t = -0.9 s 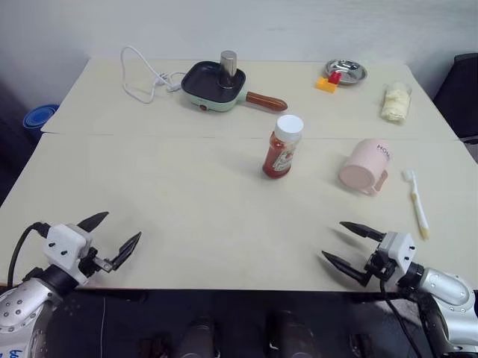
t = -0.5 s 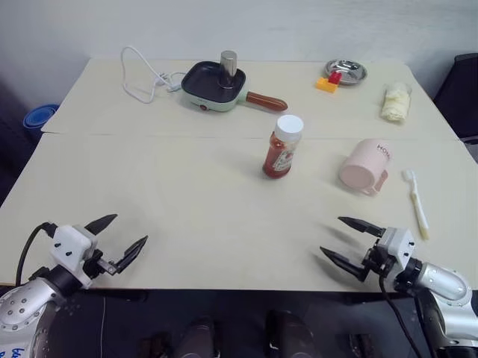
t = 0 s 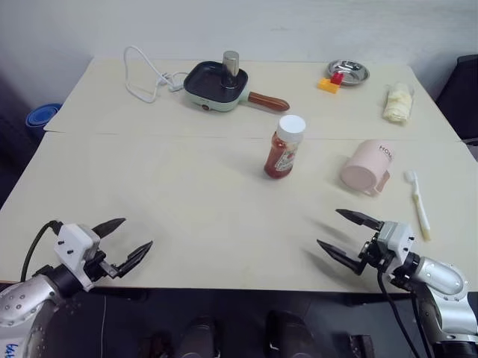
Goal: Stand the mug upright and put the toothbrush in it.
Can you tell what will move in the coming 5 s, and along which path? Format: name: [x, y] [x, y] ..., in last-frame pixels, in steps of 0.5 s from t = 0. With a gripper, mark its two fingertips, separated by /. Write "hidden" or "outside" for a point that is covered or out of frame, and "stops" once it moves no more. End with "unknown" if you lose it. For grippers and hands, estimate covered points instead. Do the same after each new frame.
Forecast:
ketchup bottle with white cap: [285, 147] [292, 148] [289, 144] [286, 140] [198, 146] [119, 169] [67, 185] [62, 191] [62, 189] [55, 193] [49, 196]
pink mug: [367, 167] [376, 170] [372, 169] [367, 167] [365, 167] [370, 170] [367, 169] [361, 166] [361, 161] [340, 158] [294, 142]
white and yellow toothbrush: [418, 204] [427, 209] [423, 206] [419, 204] [416, 204] [421, 208] [417, 206] [412, 203] [415, 201] [410, 199] [406, 196]
left gripper: [125, 219]/[153, 241] [225, 155]/[245, 179] [255, 145]/[271, 163] [285, 134]/[297, 146] [198, 159]/[218, 172] [120, 203]/[149, 217] [140, 193]/[167, 221] [193, 189]/[208, 223] [197, 194]/[216, 228] [193, 192]/[213, 227] [176, 190]/[199, 221]
right gripper: [317, 239]/[335, 210] [333, 210]/[364, 185] [332, 216]/[366, 193] [332, 222]/[367, 201] [319, 227]/[349, 202] [315, 233]/[339, 204] [341, 238]/[364, 211] [374, 201]/[405, 195] [372, 177]/[376, 173] [355, 171]/[358, 168] [309, 149]/[312, 142]

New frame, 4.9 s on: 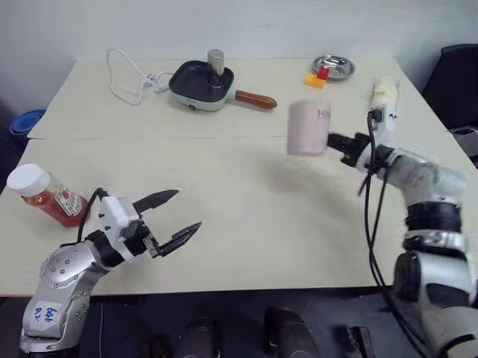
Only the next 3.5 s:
pink mug: [310, 129] [231, 192] [236, 196] [236, 200] [233, 201] stops
white and yellow toothbrush: [406, 196] [406, 197] [409, 200] [408, 199] [404, 195] [415, 199] [310, 122] [243, 151]
left gripper: [179, 190]/[202, 222] [161, 187]/[188, 216] [163, 193]/[188, 221] [171, 190]/[194, 220] [192, 189]/[211, 226] [211, 204]/[225, 249] [174, 201]/[193, 234] [166, 194]/[188, 225]
right gripper: [326, 142]/[328, 135] [243, 174]/[248, 169] [322, 205]/[342, 190] [383, 210]/[416, 194] [403, 193]/[426, 186] [406, 197]/[409, 194] [302, 138]/[311, 132] [232, 160]/[237, 149]

